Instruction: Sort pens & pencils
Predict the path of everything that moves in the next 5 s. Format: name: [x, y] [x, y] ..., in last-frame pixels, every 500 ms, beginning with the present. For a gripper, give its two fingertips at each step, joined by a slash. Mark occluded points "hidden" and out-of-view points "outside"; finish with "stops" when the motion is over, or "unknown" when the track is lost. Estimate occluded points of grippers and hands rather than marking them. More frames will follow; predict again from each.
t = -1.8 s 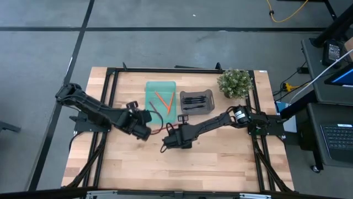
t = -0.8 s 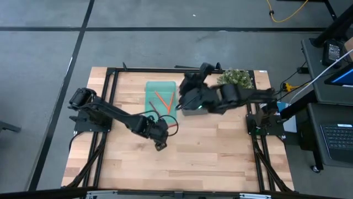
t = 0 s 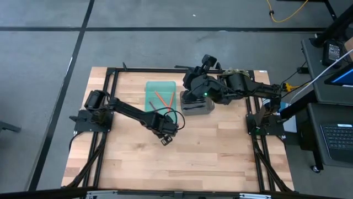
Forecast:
robot's left gripper: [161, 131]/[162, 133] [161, 131]/[162, 134] [161, 129]/[162, 132] [159, 131]/[161, 134] [162, 128]/[163, 131] [163, 123]/[164, 126] [163, 122]/[163, 126] [163, 121]/[164, 124] [162, 123]/[163, 126] [163, 126]/[164, 130] [164, 134]/[164, 138]

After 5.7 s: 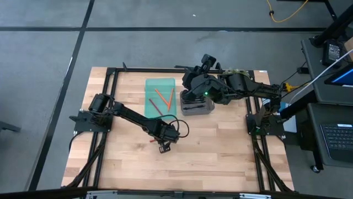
red pencil: [163, 138] [163, 138] hidden hidden hidden hidden hidden [156, 123] [157, 125] [162, 131] [163, 135]
robot's left gripper: [163, 139]/[163, 139] [163, 139]/[163, 139] [163, 137]/[163, 137] [162, 134]/[162, 134] [155, 127]/[155, 129] [156, 123]/[157, 126] [154, 122]/[154, 125] [155, 124]/[155, 127] [156, 127]/[156, 130] [163, 136]/[163, 139] [163, 138]/[163, 141]
robot's right gripper: [185, 69]/[186, 68] [185, 69]/[186, 68] [185, 69]/[186, 67] [185, 69]/[186, 67] [184, 72]/[185, 71] [184, 73]/[185, 71] [184, 73]/[185, 71] [184, 73]/[185, 71] [184, 74]/[185, 72] stops

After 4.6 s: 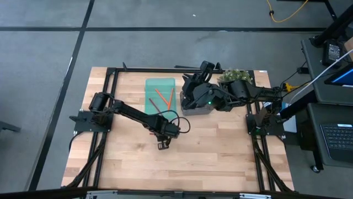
red pencil: [163, 133] [163, 135] [164, 139] [164, 136] [162, 123] [160, 99] [161, 98] [162, 97] [165, 97] [161, 99] [160, 99]
robot's left gripper: [163, 137]/[163, 140] [163, 138]/[163, 140] [164, 139]/[164, 140] [165, 137]/[165, 138] [164, 125]/[164, 125] [163, 98]/[163, 98] [161, 96]/[162, 96] [161, 97]/[162, 98] [166, 98]/[167, 98] [165, 96]/[168, 99] [149, 95]/[152, 99]
robot's right gripper: [183, 77]/[184, 75] [183, 77]/[184, 75] [183, 77]/[184, 75] [183, 77]/[184, 75] [183, 77]/[184, 75] [185, 77]/[186, 75] [188, 76]/[189, 74] [188, 79]/[188, 77] [188, 82]/[189, 80] [191, 78]/[191, 76] [226, 72]/[227, 70]

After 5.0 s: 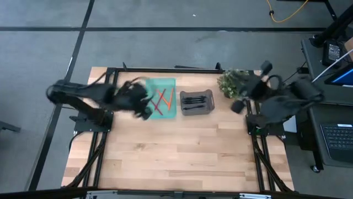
robot's left gripper: [149, 95]/[152, 99] [134, 113]/[136, 116] [129, 112]/[131, 115] [124, 106]/[126, 108] [127, 107]/[128, 110] [132, 112]/[133, 115] [133, 111]/[135, 114] [136, 116]/[138, 119] [138, 118]/[139, 121] [146, 114]/[147, 116] [142, 108]/[142, 111]
robot's right gripper: [226, 72]/[227, 70] [232, 103]/[233, 101] [245, 95]/[246, 94] [254, 89]/[254, 89] [255, 92]/[255, 91] [233, 100]/[234, 99] [225, 101]/[225, 100] [223, 104]/[223, 103] stops

